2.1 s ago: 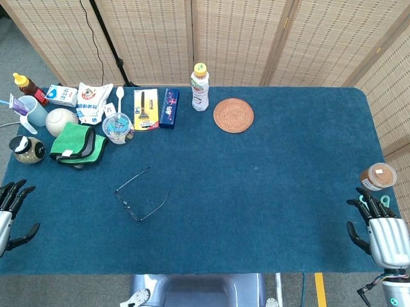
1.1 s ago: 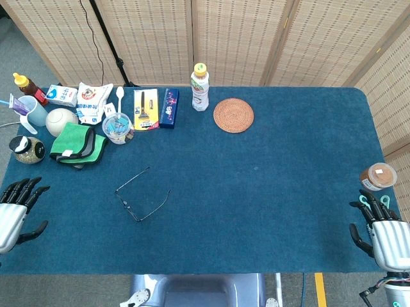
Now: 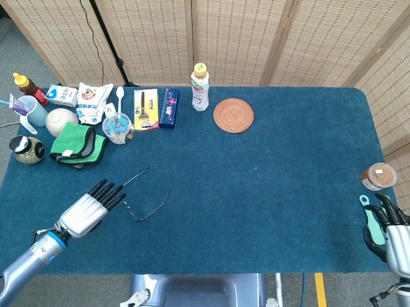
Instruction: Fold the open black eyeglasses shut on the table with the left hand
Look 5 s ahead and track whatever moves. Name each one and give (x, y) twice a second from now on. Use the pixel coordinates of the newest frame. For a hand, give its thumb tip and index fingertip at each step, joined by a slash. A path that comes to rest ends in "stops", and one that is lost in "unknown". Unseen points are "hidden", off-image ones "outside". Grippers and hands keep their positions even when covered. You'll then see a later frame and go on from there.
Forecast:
black eyeglasses: (140, 196) (143, 195) (149, 192) (154, 190) (154, 190) (154, 190) (154, 190) (153, 190) (151, 191) (152, 193) (150, 190)
left robot hand: (104, 219)/(126, 194) (134, 210)/(153, 194) (155, 207)/(176, 190) (155, 208)/(180, 186) (149, 208)/(173, 188) (158, 206)/(175, 190) (164, 206)/(178, 192) (165, 206)/(176, 194) (162, 207)/(172, 197) (156, 212)/(167, 200) (153, 211)/(169, 196)
right robot hand: (366, 227)/(364, 207) (372, 228)/(371, 207) (377, 229)/(376, 208) (378, 230)/(378, 209) (378, 231)/(378, 209) (381, 231)/(382, 210) (384, 232)/(385, 211) stops

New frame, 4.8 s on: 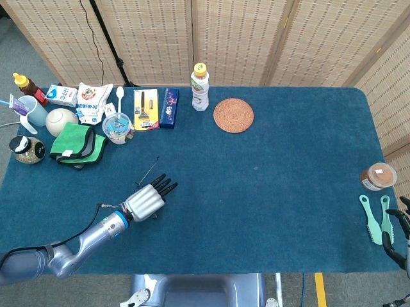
black eyeglasses: (148, 191) (153, 190) (153, 190) (153, 190) (153, 190) (158, 190) (174, 200) (174, 200) (174, 200) (176, 203) (177, 205)
left robot hand: (152, 213)/(164, 200) (153, 209)/(176, 191) (139, 200)/(161, 180) (131, 198)/(152, 169) (129, 191)/(149, 161) (144, 186)/(163, 156) (169, 187)/(188, 161) (158, 191)/(182, 165) (164, 200)/(188, 182) (169, 203)/(194, 187) (170, 205)/(193, 190)
right robot hand: (384, 232)/(386, 211) (386, 233)/(388, 212) (384, 233)/(386, 212) (381, 232)/(382, 210) (382, 232)/(383, 211) (386, 235)/(388, 214) (393, 238)/(395, 217) (391, 237)/(393, 216) (394, 238)/(396, 217) (397, 239)/(399, 217) (397, 239)/(400, 218)

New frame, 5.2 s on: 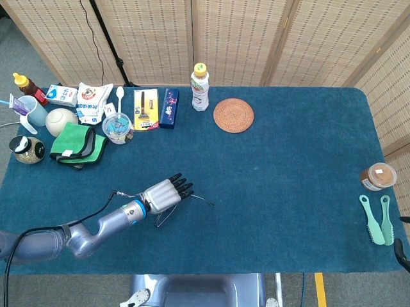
left robot hand: (170, 206)/(193, 192) (170, 207)/(191, 193) (172, 207)/(192, 192) (174, 208)/(193, 195) (175, 209)/(191, 198) (176, 209)/(190, 198) (176, 208)/(187, 199) (174, 207)/(186, 197) (166, 203)/(187, 186) (135, 197)/(157, 167) (85, 201)/(93, 163)
right robot hand: (397, 239)/(400, 219) (397, 239)/(400, 219) (398, 240)/(401, 219) (399, 240)/(402, 219) (399, 240)/(401, 219) (398, 240)/(400, 219) (397, 240)/(400, 219) (397, 239)/(399, 219) (395, 238)/(397, 217) (386, 231)/(387, 210) (370, 223)/(369, 202)

